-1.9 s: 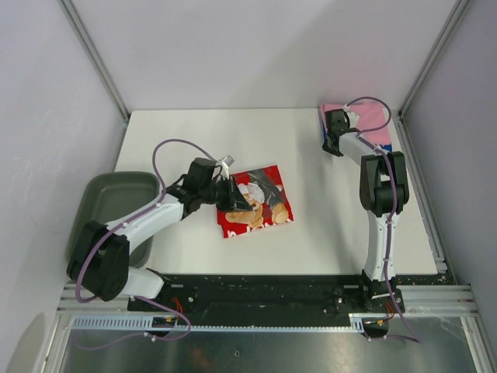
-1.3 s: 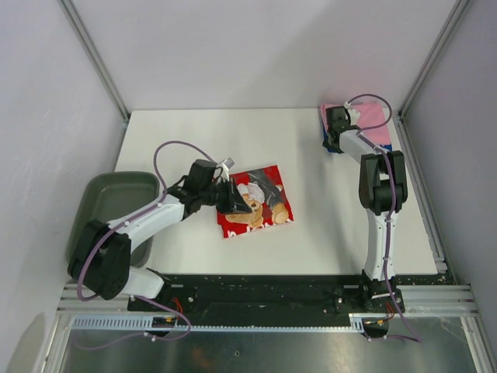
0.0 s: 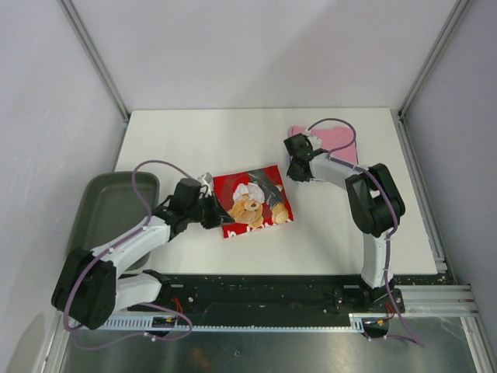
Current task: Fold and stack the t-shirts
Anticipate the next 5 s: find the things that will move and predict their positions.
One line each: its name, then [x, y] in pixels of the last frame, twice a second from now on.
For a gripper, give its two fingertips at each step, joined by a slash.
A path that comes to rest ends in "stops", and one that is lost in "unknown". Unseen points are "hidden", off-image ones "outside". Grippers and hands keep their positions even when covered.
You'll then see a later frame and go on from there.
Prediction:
red teddy bear t-shirt: [253, 201] [253, 201] [253, 201] [246, 204] [239, 206] [233, 209] [227, 211] [225, 211] [225, 211] [232, 205] [241, 195]
folded pink t-shirt: [324, 150] [318, 154] [318, 155] [315, 156] [312, 158] stops
folded blue printed t-shirt: [324, 156] [318, 161] [318, 161] [316, 163] [313, 165] stops
robot's left gripper: [233, 220]/[233, 220] [220, 228]/[224, 226] [222, 236]/[228, 233] [219, 229]/[219, 229] [197, 229]/[197, 229] [193, 231]/[193, 231] [186, 232]/[186, 232] [185, 231]/[185, 231] [186, 228]/[186, 228] [198, 206]/[198, 206] [208, 195]/[208, 195]
robot's right gripper: [296, 177]/[296, 177] [291, 183]/[291, 183] [289, 183]/[289, 183] [289, 183]/[289, 183] [280, 190]/[283, 191] [270, 184]/[281, 188] [258, 193]/[269, 196] [251, 192]/[262, 194] [258, 196]/[258, 196] [258, 184]/[258, 184] [261, 175]/[261, 175]

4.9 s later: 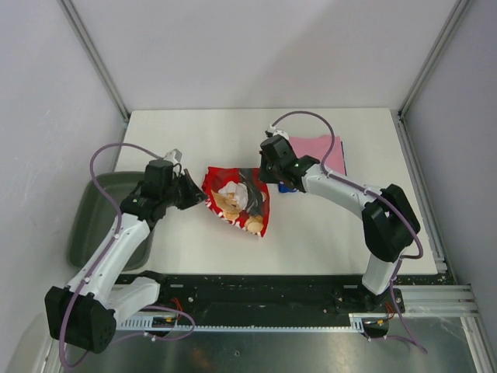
red teddy bear t-shirt: [239, 197] [263, 167] [293, 143] [311, 141] [316, 140] [316, 142] [315, 145] [311, 150] stops
robot's left gripper: [207, 196]/[207, 196] [227, 170]/[227, 170] [270, 150]/[270, 150] [287, 148]/[287, 148] [291, 150]/[291, 150] [289, 158]/[289, 158] [286, 165]/[286, 165] [283, 170]/[283, 170] [264, 180]/[282, 175] [246, 179]/[264, 175] [215, 181]/[233, 174]
robot's right gripper: [261, 176]/[261, 176] [283, 143]/[283, 143] [320, 114]/[320, 114] [333, 117]/[333, 117] [336, 116]/[336, 116] [336, 117]/[336, 117] [341, 122]/[341, 122] [340, 123]/[341, 123] [335, 117]/[350, 122] [294, 155]/[305, 157] [270, 179]/[280, 183]

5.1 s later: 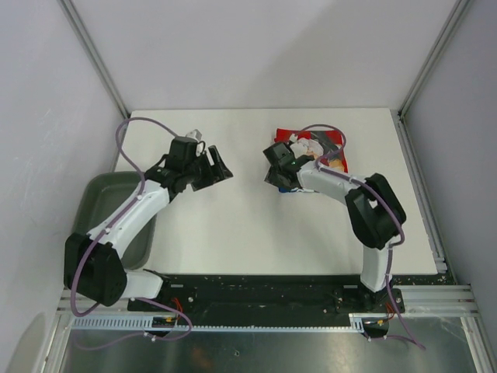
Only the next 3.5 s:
red teddy bear t-shirt: [311, 154] [315, 149] [331, 136] [351, 125] [358, 123] [363, 121] stops
folded pink t-shirt: [311, 159] [316, 156] [331, 143] [351, 132] [357, 129] [363, 127] stops
folded blue printed t-shirt: [312, 166] [316, 163] [332, 150] [351, 138] [357, 136] [363, 134] stops
robot's left gripper: [213, 182]/[231, 174] [209, 180]/[226, 173] [209, 182]/[226, 175] [210, 186]/[227, 178] [211, 187]/[228, 180] [211, 186]/[229, 179] [212, 191]/[231, 184] [229, 200]/[253, 201]
robot's right gripper: [272, 180]/[282, 185] [282, 176]/[290, 182] [299, 159]/[306, 166] [323, 144]/[330, 151] [333, 141]/[340, 148] [329, 143]/[336, 150] [310, 150]/[318, 156] [300, 170]/[312, 174]

